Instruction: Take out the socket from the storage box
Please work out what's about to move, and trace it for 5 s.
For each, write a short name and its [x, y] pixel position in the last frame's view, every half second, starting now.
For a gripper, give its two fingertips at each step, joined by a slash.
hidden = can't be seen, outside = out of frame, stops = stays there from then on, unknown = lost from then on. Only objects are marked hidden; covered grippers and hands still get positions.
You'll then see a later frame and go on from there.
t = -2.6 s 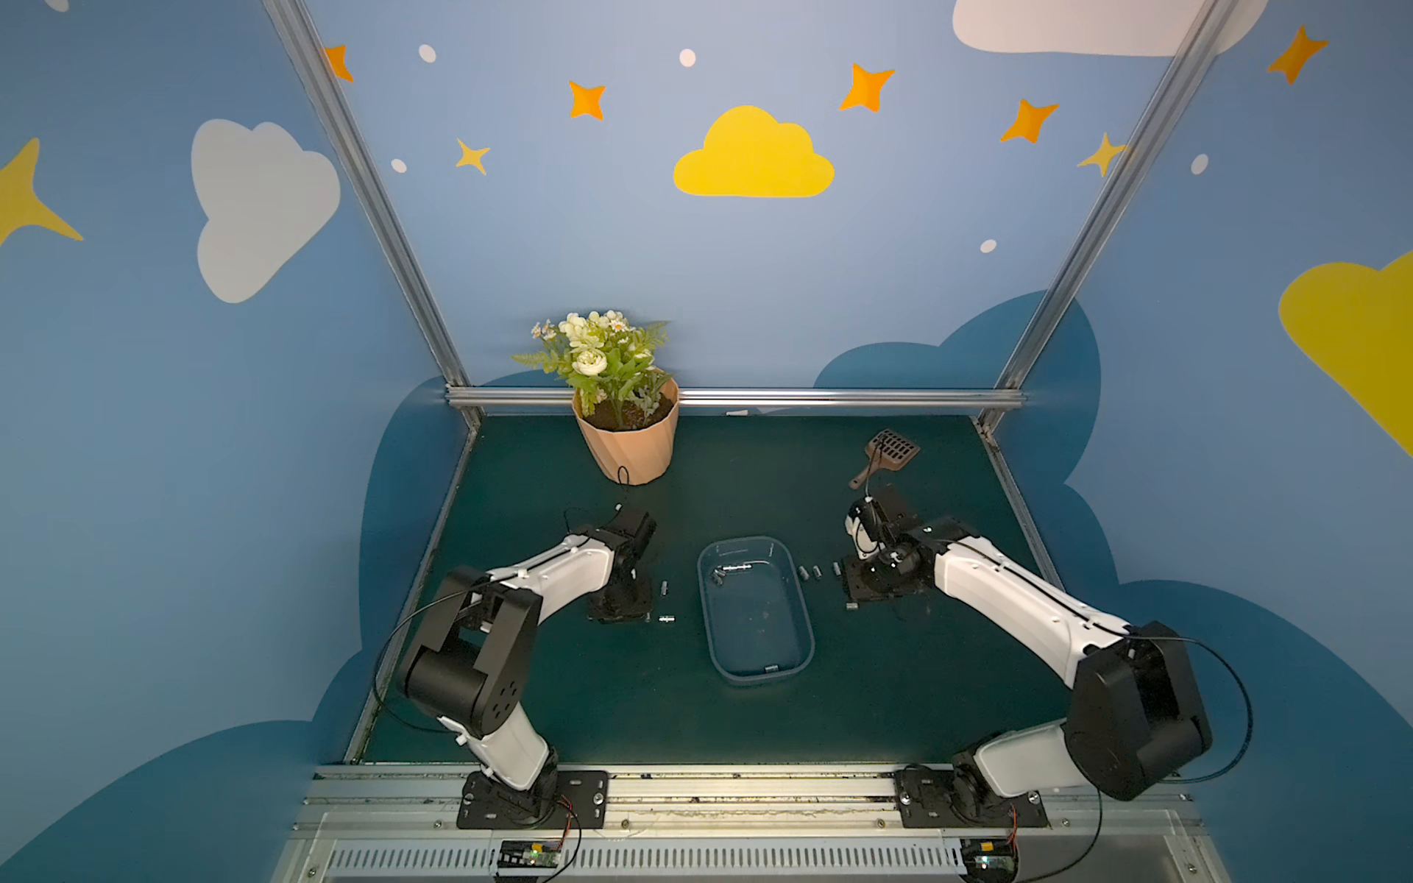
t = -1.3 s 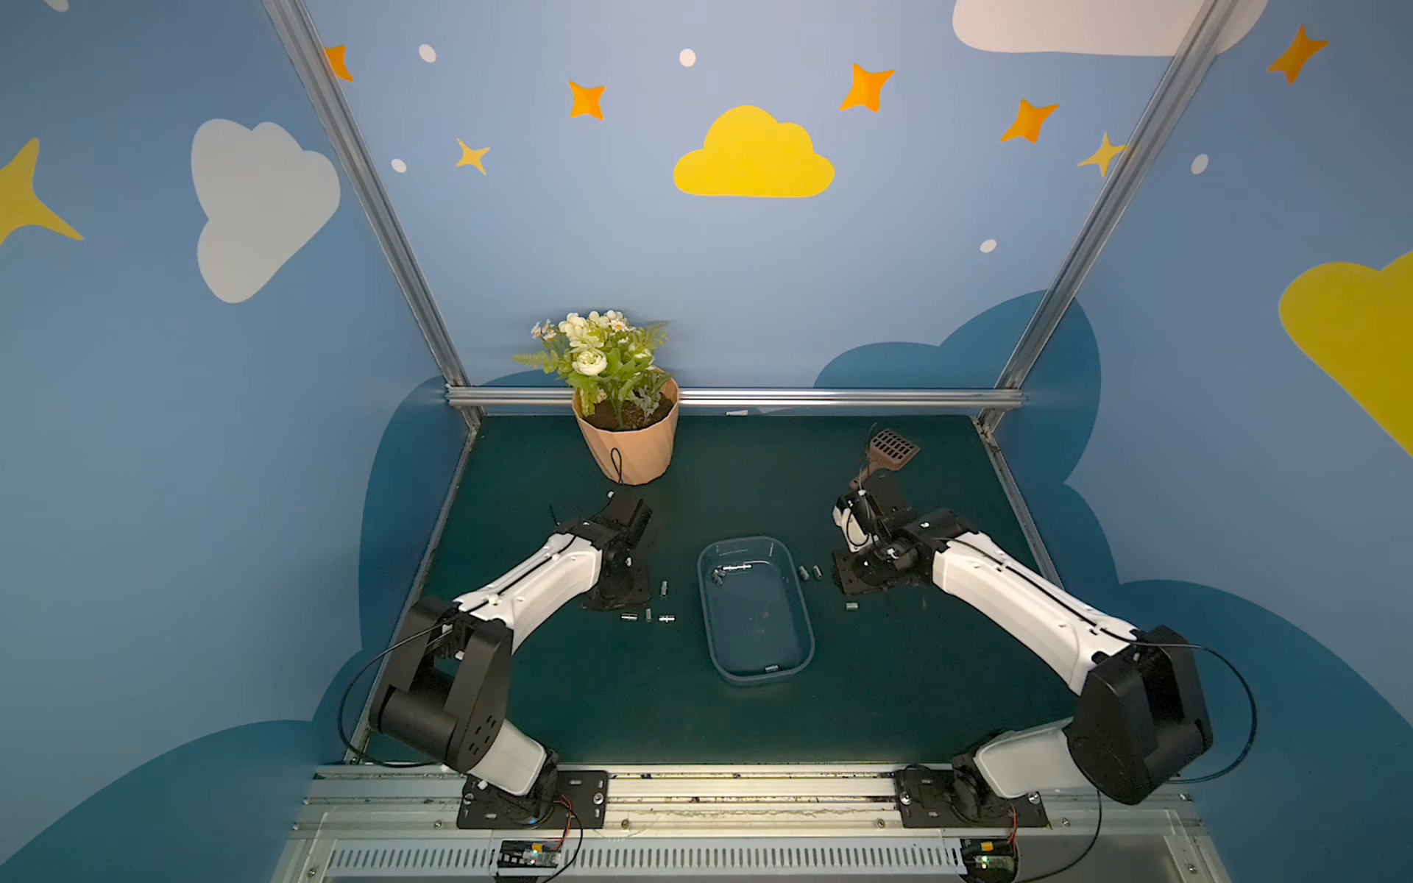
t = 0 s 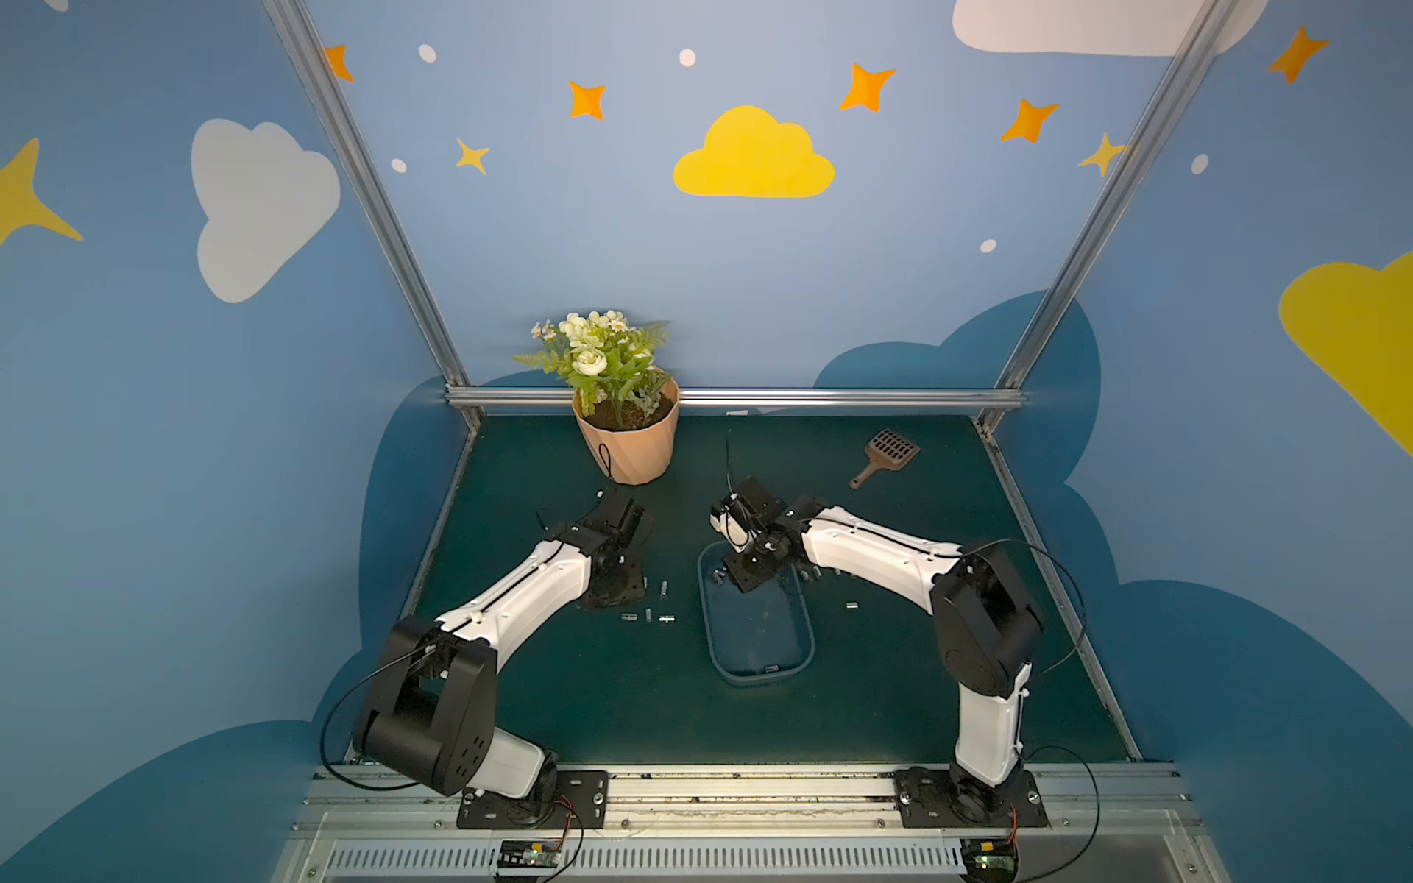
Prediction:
small metal socket: [720, 578] hidden hidden hidden hidden hidden hidden hidden hidden hidden [828, 600]
right gripper: [740, 589]/[731, 578] [726, 588]/[719, 578] [720, 589]/[715, 580] [718, 588]/[715, 581] [729, 592]/[724, 585] [782, 572]/[779, 565] [830, 600]/[828, 594] stops

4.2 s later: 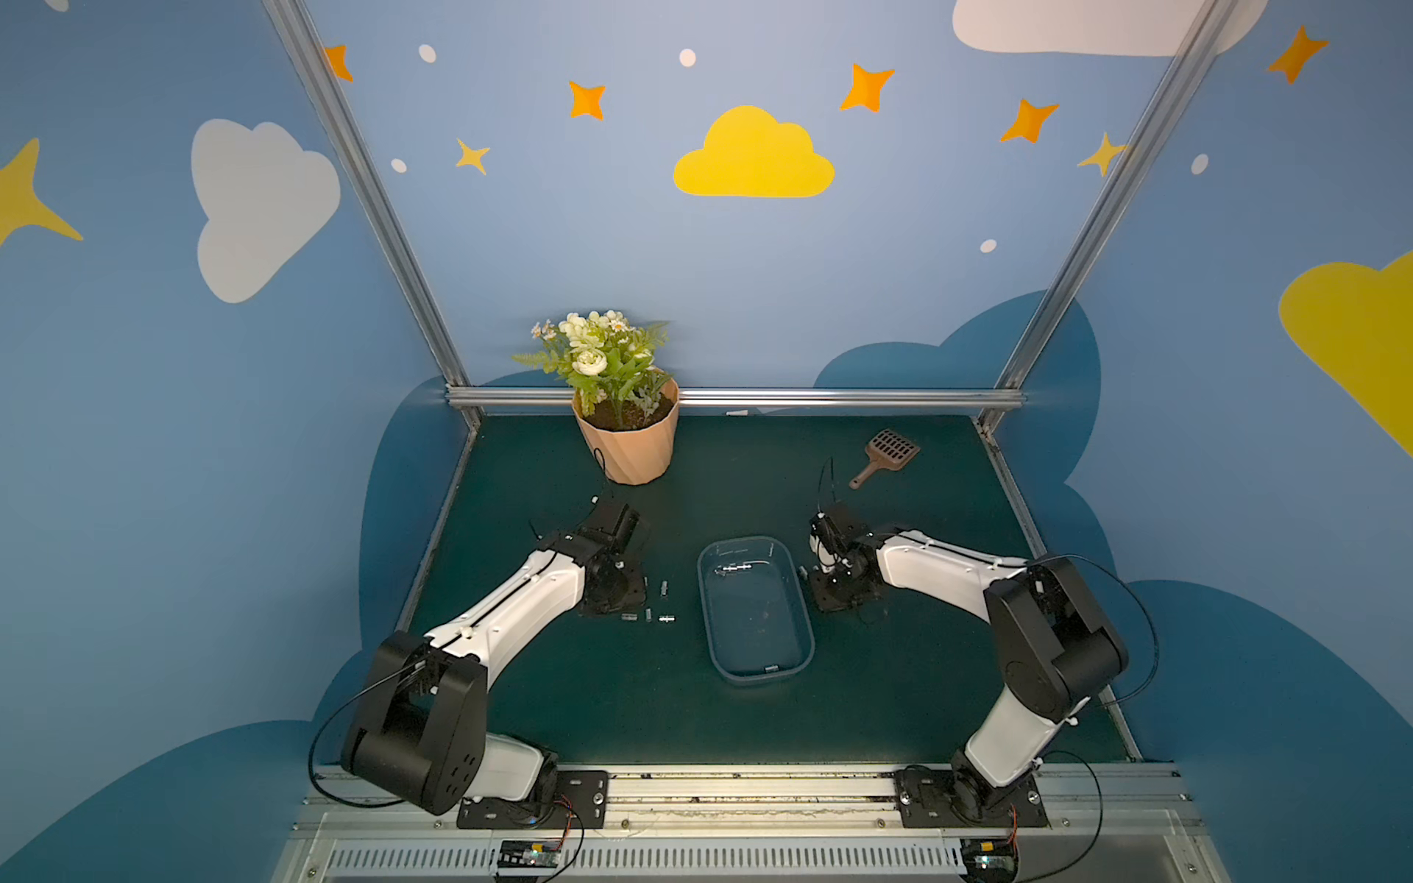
left gripper: [618, 605]/[631, 607] [618, 605]/[631, 607] [623, 596]/[636, 598] [663, 586]/[676, 588] [704, 576]/[717, 578] [721, 573]/[734, 576] stops
right gripper: [823, 605]/[821, 598] [826, 607]/[821, 594] [832, 600]/[828, 587] [839, 599]/[834, 585] [845, 597]/[841, 584] [848, 600]/[844, 587] stops

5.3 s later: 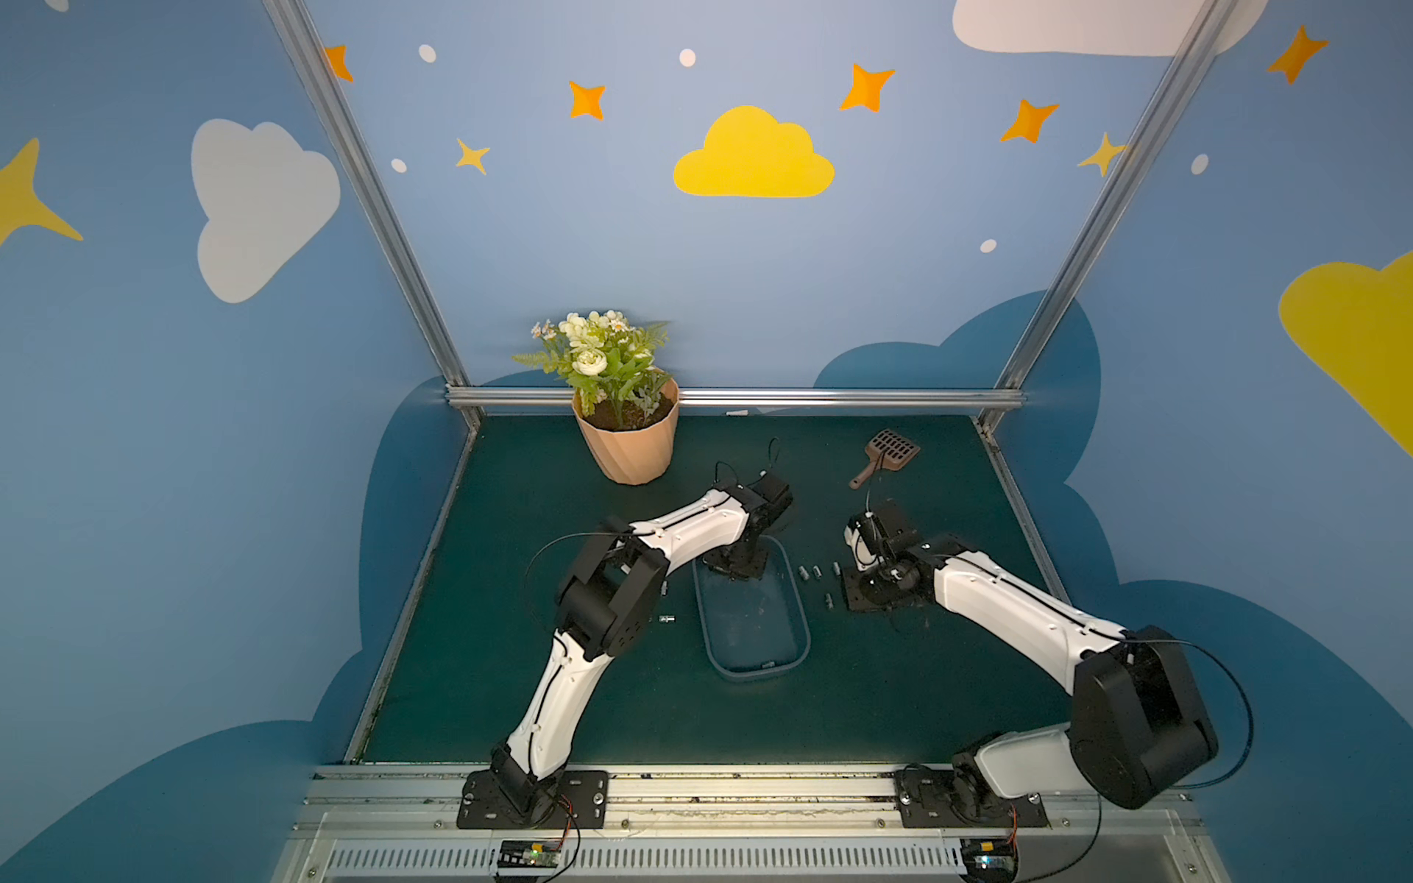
left gripper: [729, 570]/[735, 572] [717, 569]/[724, 572] [671, 568]/[678, 571] [625, 567]/[631, 570] [599, 589]/[605, 589] [599, 596]/[606, 596] [594, 594]/[601, 594] [590, 589]/[603, 589] [587, 587]/[601, 587] stops
right gripper: [852, 607]/[850, 594] [852, 607]/[850, 594] [852, 607]/[850, 594] [852, 607]/[850, 594] [852, 607]/[850, 594] [852, 607]/[850, 594] [852, 607]/[850, 594] [852, 607]/[850, 594] [846, 596]/[841, 583] [801, 572]/[795, 561] [764, 574]/[755, 563]

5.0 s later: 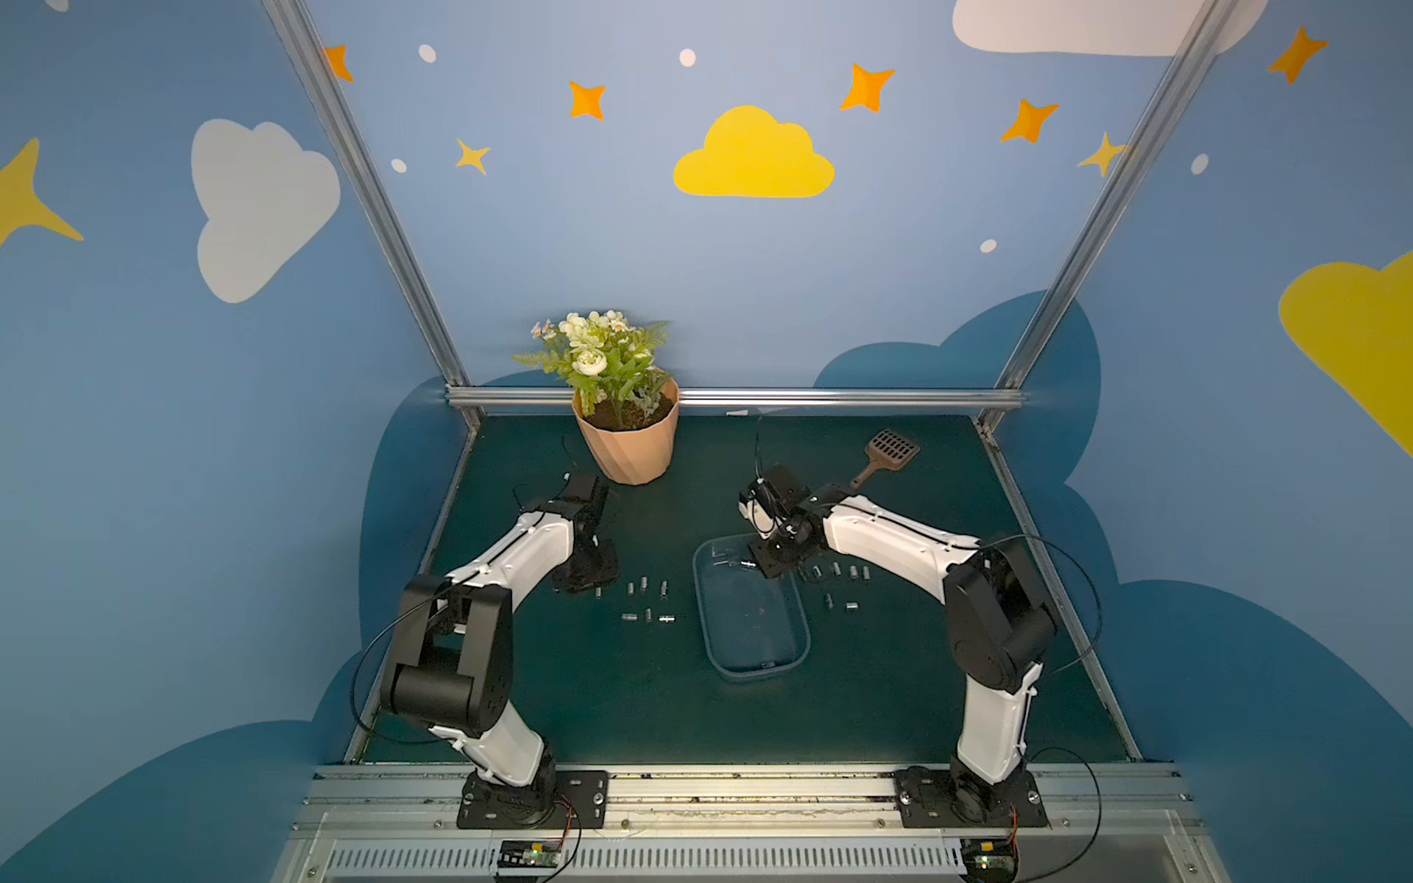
right gripper: [764, 574]/[755, 563] [753, 574]/[744, 563] [745, 572]/[740, 565] [744, 575]/[740, 568] [754, 578]/[750, 571] [794, 568]/[792, 561] [853, 590]/[851, 583] [868, 600]/[865, 594] stops

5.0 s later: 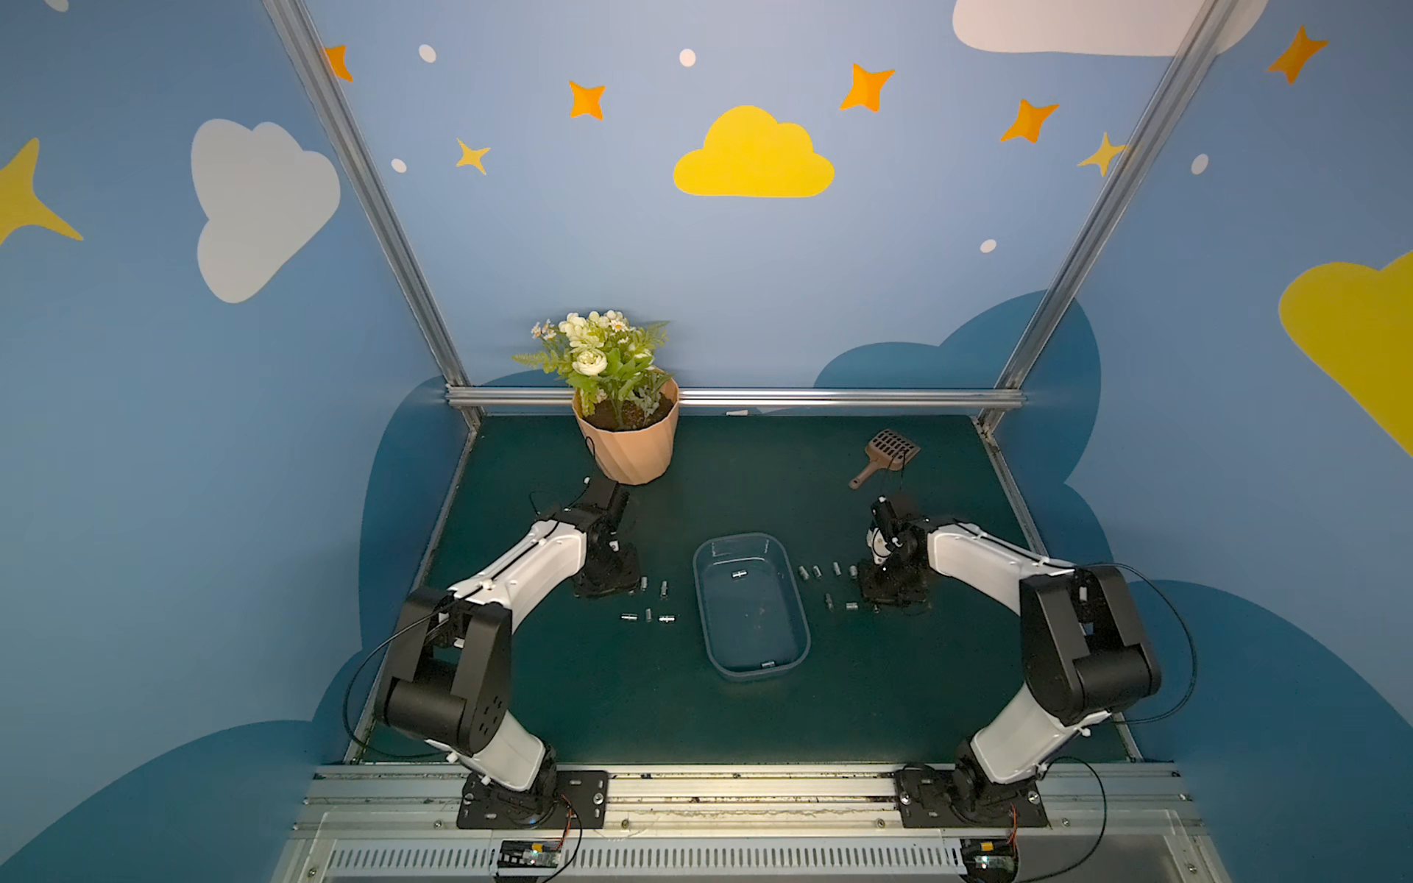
left gripper: [603, 589]/[616, 589] [604, 589]/[618, 589] [638, 580]/[652, 581] [690, 570]/[704, 572] [722, 570]/[735, 574] [727, 570]/[740, 576] [731, 571]/[741, 575] [732, 571]/[739, 573] [715, 550]/[722, 552] [652, 552]/[659, 553] [610, 575]/[617, 575]

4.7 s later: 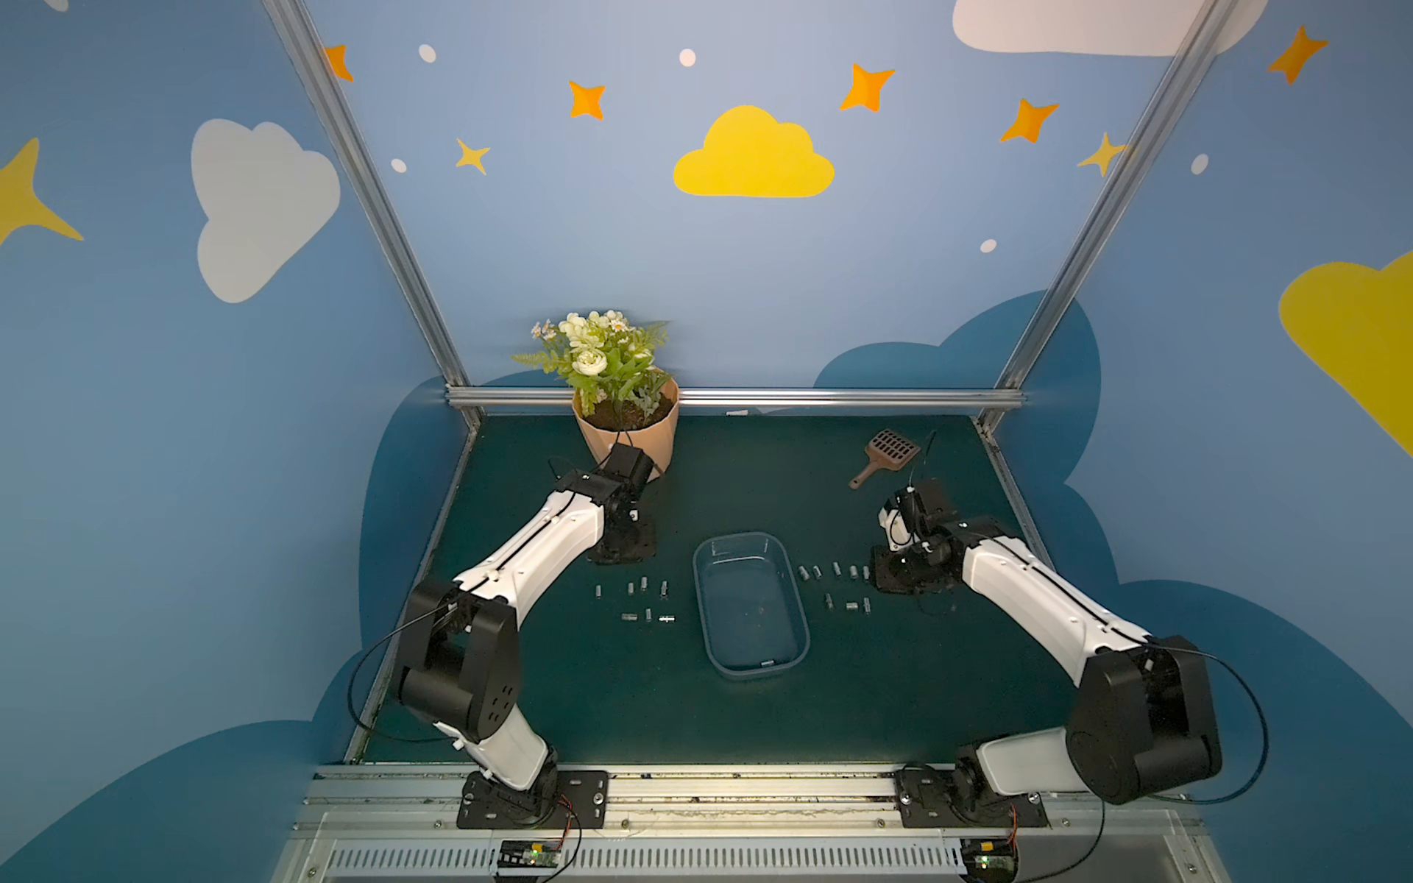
left gripper: [625, 558]/[631, 558] [603, 583]/[609, 583] [608, 588]/[615, 588] [610, 591]/[618, 591] [607, 589]/[618, 589] [605, 578]/[619, 578] [607, 551]/[620, 549] [632, 502]/[645, 500] [634, 497]/[647, 495] [629, 505]/[643, 503] [629, 508]/[642, 505]
right gripper: [876, 589]/[876, 576] [876, 589]/[876, 576] [876, 589]/[876, 576] [876, 589]/[876, 576] [876, 589]/[876, 576] [869, 596]/[868, 583] [845, 617]/[841, 604] [804, 624]/[798, 613] [770, 619]/[762, 612] [772, 639]/[762, 638] [771, 650]/[760, 653]

